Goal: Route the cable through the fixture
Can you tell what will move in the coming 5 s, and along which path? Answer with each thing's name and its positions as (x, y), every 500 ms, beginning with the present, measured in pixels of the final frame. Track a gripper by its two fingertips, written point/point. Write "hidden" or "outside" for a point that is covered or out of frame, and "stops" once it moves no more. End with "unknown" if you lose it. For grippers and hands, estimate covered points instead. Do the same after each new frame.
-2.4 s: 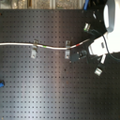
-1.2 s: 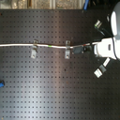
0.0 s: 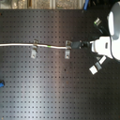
robot's right gripper: (104, 51)/(105, 51) (102, 49)/(103, 49) (102, 47)/(103, 48) (102, 47)/(103, 47) (102, 47)/(102, 48) (103, 46)/(104, 46) (104, 44)/(105, 44) (104, 45)/(105, 46) (100, 45)/(101, 46) (99, 46)/(100, 47) (102, 45)/(103, 46)

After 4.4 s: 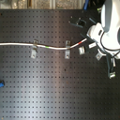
white cable with red and green marks: (58, 49) (59, 48) (59, 48) (59, 48) (59, 48) (59, 48) (60, 48) (60, 48) (60, 48) (58, 48) (57, 48)
robot's right gripper: (98, 46)/(99, 47) (102, 45)/(102, 46) (101, 45)/(102, 45) (100, 45)/(101, 45) (100, 43)/(101, 43) (102, 42)/(103, 42) (106, 39)/(107, 38) (105, 40)/(106, 40) (101, 42)/(102, 42) (96, 44)/(97, 44) (101, 45)/(102, 45)

